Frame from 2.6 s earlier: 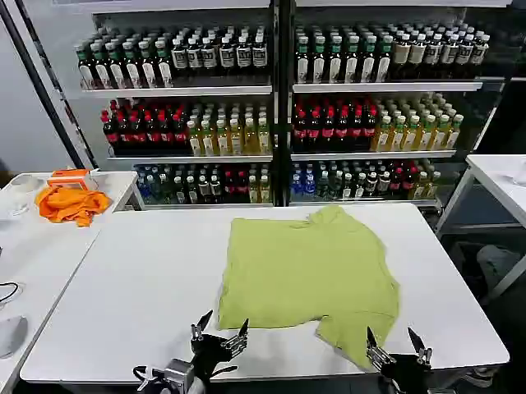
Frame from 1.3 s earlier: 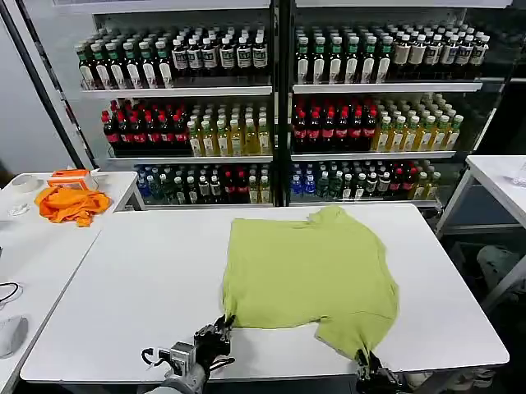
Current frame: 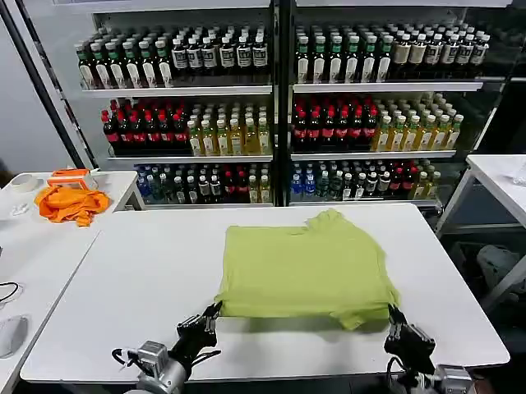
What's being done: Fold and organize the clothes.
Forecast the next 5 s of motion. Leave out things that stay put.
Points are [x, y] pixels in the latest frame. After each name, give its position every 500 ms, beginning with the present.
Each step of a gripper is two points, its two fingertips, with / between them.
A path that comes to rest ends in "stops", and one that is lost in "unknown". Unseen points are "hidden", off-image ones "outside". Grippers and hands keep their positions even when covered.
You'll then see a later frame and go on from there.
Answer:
green T-shirt: [308, 273] [307, 267] [307, 262] [307, 261] [308, 261] [310, 265] [312, 269] [305, 287] [299, 301] stops
robot's left gripper: [221, 304]/[223, 304] [228, 286]/[229, 287] [221, 272]/[246, 277] [216, 274]/[242, 279] [231, 287]/[231, 288] [235, 292]/[235, 292] [236, 300]/[236, 300] [218, 320]/[230, 322] [188, 332]/[220, 337] [178, 306]/[208, 311] [195, 277]/[220, 282]
robot's right gripper: [385, 286]/[385, 286] [376, 265]/[376, 265] [354, 269]/[382, 265] [369, 285]/[398, 283] [388, 295]/[388, 295] [386, 301]/[386, 301] [384, 308]/[384, 308] [364, 332]/[395, 327] [371, 316]/[404, 310] [354, 271]/[383, 267] [326, 247]/[350, 244]

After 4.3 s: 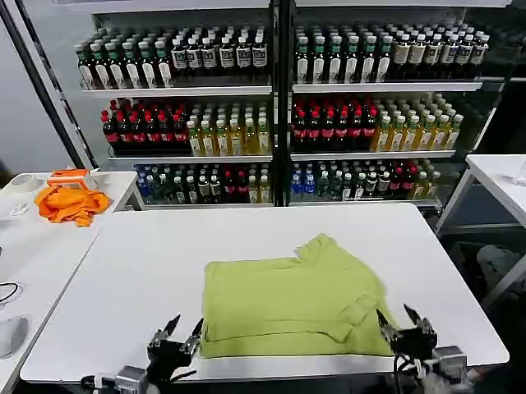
green T-shirt: [298, 303] [298, 303] [298, 303] [296, 304] [295, 303] [294, 303] [294, 306] [296, 312] [295, 319] stops
robot's left gripper: [176, 317]/[207, 323] [189, 288]/[216, 293] [210, 267]/[214, 268] [217, 263]/[217, 263] [217, 265]/[218, 265] [217, 258]/[218, 258] [217, 262]/[218, 262] [214, 277]/[215, 277] [200, 292]/[226, 298] [199, 301]/[226, 305] [207, 312]/[213, 311]
robot's right gripper: [366, 288]/[397, 282] [337, 254]/[363, 251] [315, 241]/[338, 238] [319, 242]/[319, 242] [318, 240]/[318, 240] [322, 235]/[322, 235] [336, 241]/[336, 241] [346, 264]/[346, 264] [337, 290]/[363, 288] [346, 300]/[375, 296] [350, 311]/[380, 307]

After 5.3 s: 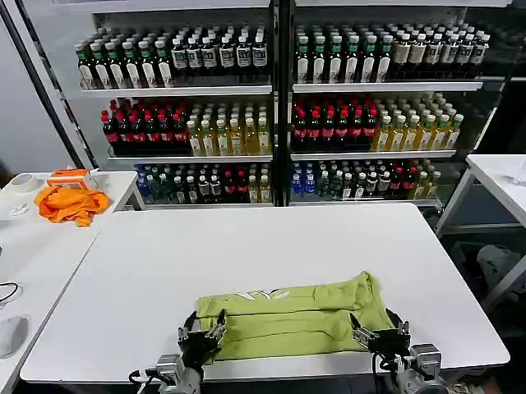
green T-shirt: [294, 320] [295, 320] [283, 320] [273, 321] stops
robot's left gripper: [212, 315]/[213, 315] [212, 314]/[213, 314] [199, 300]/[200, 300] [178, 303]/[203, 300] [171, 315]/[201, 315] [184, 311]/[187, 311] [186, 312]/[188, 312] [184, 314]/[185, 314] [192, 319]/[192, 319] [171, 329]/[202, 331] [174, 324]/[205, 323]

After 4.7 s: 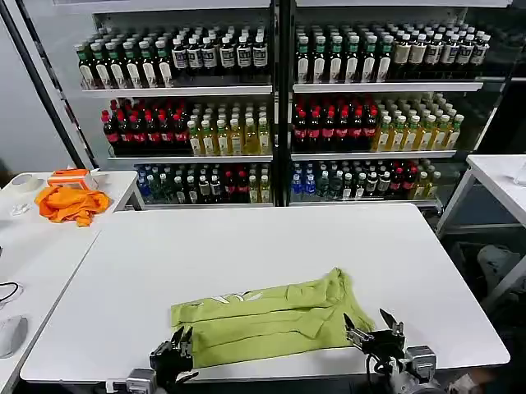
green T-shirt: [272, 323] [272, 323] [272, 323] [273, 322] [274, 322] [269, 321] [234, 317] [225, 315] [246, 313] [253, 313] [254, 314]
robot's left gripper: [175, 331]/[206, 332] [171, 321]/[203, 319] [174, 325]/[205, 321] [189, 327]/[190, 327] [190, 326]/[191, 326] [187, 322]/[188, 322] [147, 305]/[147, 305] [145, 281]/[145, 281] [225, 281]/[226, 281] [273, 295]/[295, 288] [277, 293]/[301, 290]
robot's right gripper: [344, 313]/[374, 309] [344, 314]/[374, 310] [343, 314]/[373, 311] [342, 313]/[372, 310] [342, 313]/[373, 310] [344, 313]/[375, 310] [344, 311]/[375, 308] [349, 313]/[379, 311] [354, 316]/[385, 313] stops

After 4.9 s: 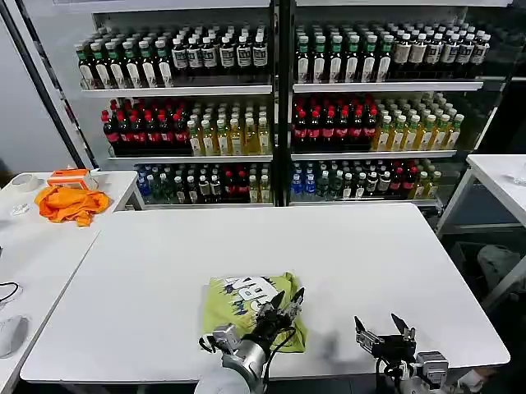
green T-shirt: [254, 314] [255, 314] [255, 314] [256, 314] [261, 310] [251, 301] [192, 284] [163, 272] [212, 265] [262, 273] [270, 275]
robot's left gripper: [283, 296]/[307, 293] [225, 293]/[250, 290] [206, 306]/[230, 300] [229, 306]/[229, 305] [234, 297]/[235, 297] [227, 280]/[228, 280] [152, 251]/[153, 251] [162, 261]/[162, 261] [235, 252]/[235, 252] [277, 248]/[303, 251] [257, 237]/[282, 234]
robot's right gripper: [355, 314]/[386, 312] [353, 313]/[384, 311] [357, 310]/[388, 309] [358, 310]/[389, 309] [357, 310]/[388, 309] [358, 308]/[389, 307] [354, 304]/[385, 303] [356, 305]/[387, 304] [361, 307]/[392, 307] [355, 305]/[386, 304] [320, 291]/[347, 292]

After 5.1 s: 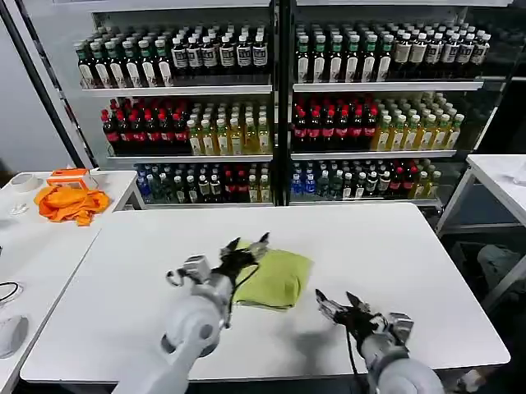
green T-shirt: [270, 275] [270, 275] [270, 275] [256, 270] [259, 270] [261, 270] [261, 270] [261, 270] [259, 268] [256, 268] [253, 269]
robot's left gripper: [243, 239]/[268, 235] [196, 263]/[220, 254] [183, 276]/[208, 267] [176, 282]/[200, 271] [180, 283]/[204, 272] [202, 291]/[229, 288] [217, 301]/[245, 309] [214, 291]/[241, 299] [204, 273]/[232, 279] [201, 254]/[231, 261] [190, 262]/[220, 269]
robot's right gripper: [310, 287]/[335, 290] [288, 274]/[310, 281] [289, 276]/[289, 276] [276, 258]/[276, 258] [308, 246]/[308, 246] [323, 240]/[345, 248] [339, 247]/[363, 253] [343, 250]/[367, 256] [344, 248]/[369, 254] [339, 250]/[364, 256] [311, 259]/[334, 266]

